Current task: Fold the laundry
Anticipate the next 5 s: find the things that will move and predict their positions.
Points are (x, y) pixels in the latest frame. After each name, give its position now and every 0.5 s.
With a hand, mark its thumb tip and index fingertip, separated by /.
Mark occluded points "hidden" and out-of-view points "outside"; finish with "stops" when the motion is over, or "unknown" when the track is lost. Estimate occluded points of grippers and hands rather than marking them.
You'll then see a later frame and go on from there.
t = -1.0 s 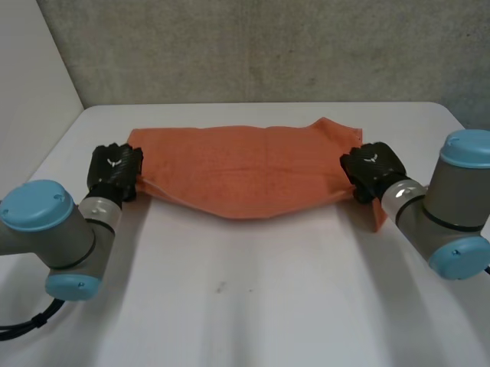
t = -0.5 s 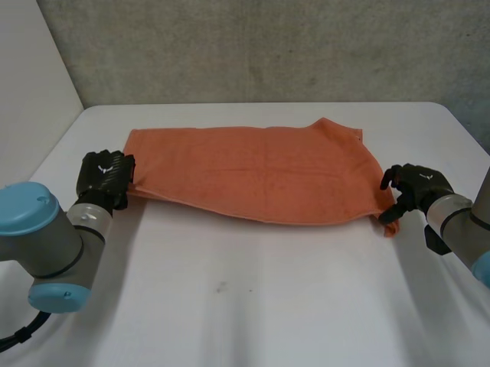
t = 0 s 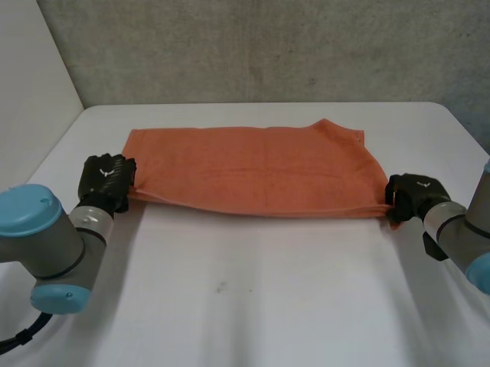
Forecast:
orange towel: (256, 171) (256, 171) (260, 200) (255, 204) (256, 202) (259, 202) (278, 205) (310, 209) (321, 212) (299, 213) (277, 214)
left hand: (126, 203)/(132, 185) (121, 225)/(127, 200) (68, 244)/(76, 226) (90, 206)/(98, 188) (118, 178)/(128, 134) (125, 193)/(135, 126) (124, 208)/(133, 137) (125, 210)/(133, 139) (136, 214)/(145, 144) (164, 220)/(175, 152) (193, 226)/(206, 160)
right hand: (390, 215)/(389, 201) (413, 190)/(412, 179) (449, 238)/(433, 220) (418, 200)/(402, 180) (400, 169)/(387, 125) (412, 203)/(401, 158) outside outside outside outside outside

